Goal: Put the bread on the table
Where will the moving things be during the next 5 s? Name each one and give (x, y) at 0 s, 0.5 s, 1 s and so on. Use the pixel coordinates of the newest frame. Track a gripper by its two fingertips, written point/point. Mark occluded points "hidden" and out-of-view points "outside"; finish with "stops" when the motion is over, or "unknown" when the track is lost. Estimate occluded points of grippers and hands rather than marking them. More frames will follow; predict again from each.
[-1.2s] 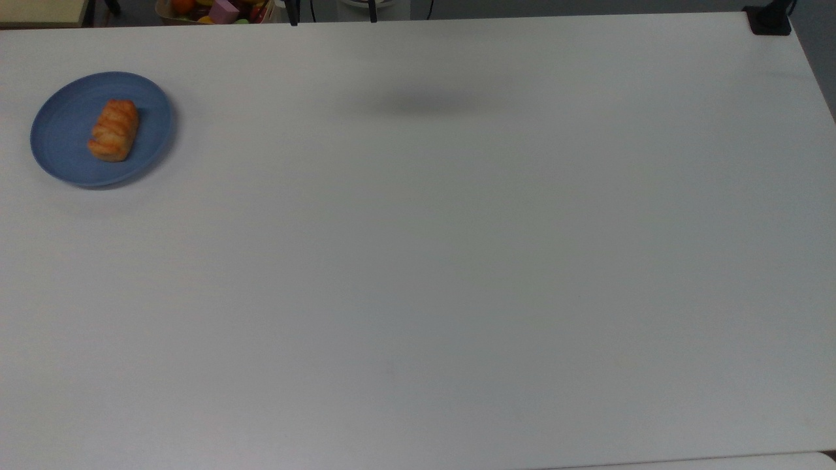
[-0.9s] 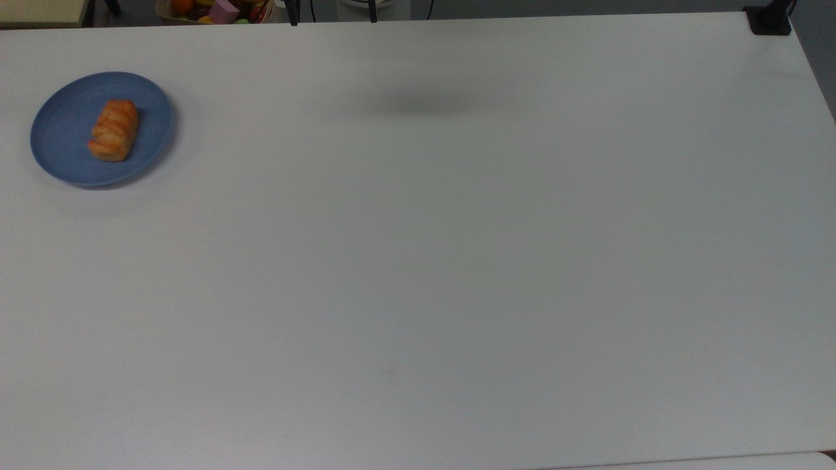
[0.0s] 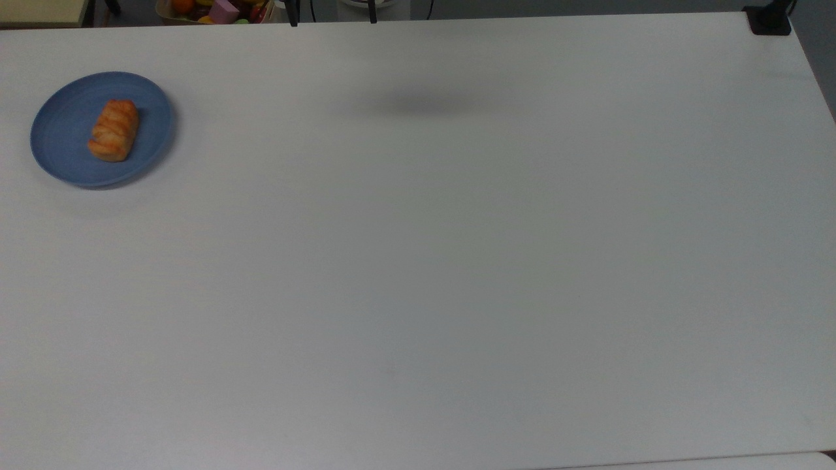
gripper: (299, 23)/(371, 20) (286, 22)/(358, 21) (221, 28)/(291, 35) (140, 51)/(202, 67) (89, 68)/(148, 85) (71, 90)/(129, 103) (70, 105)/(127, 113) (83, 118)/(137, 126) (90, 125)/(138, 131) (103, 129)/(124, 132) (93, 113)/(114, 114)

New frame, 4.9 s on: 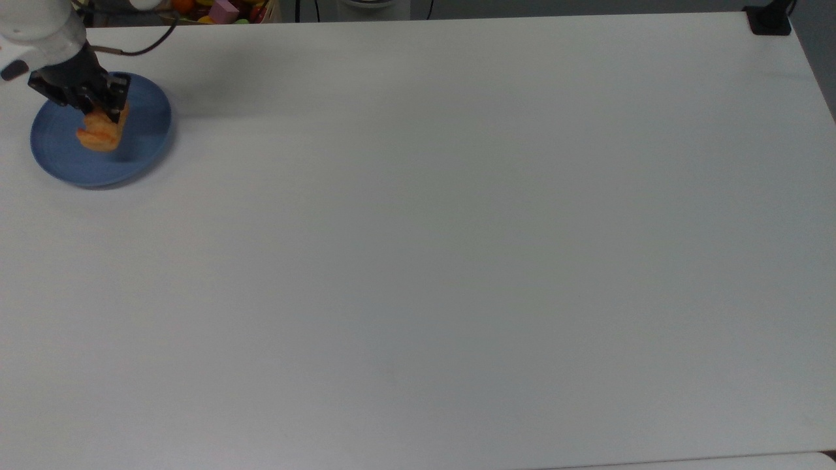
golden bread pastry: (103, 121) (132, 104) (277, 109) (493, 158) (590, 217) (633, 254) (637, 267) stops
gripper: (94, 117)/(115, 119) (120, 99)/(144, 98) (269, 106)/(295, 101) (474, 155)/(498, 149) (589, 228)/(611, 223) (623, 257)/(646, 251) (623, 262)/(660, 251) (622, 252)/(680, 235) (520, 143)/(590, 136) (380, 3)/(456, 6) outside

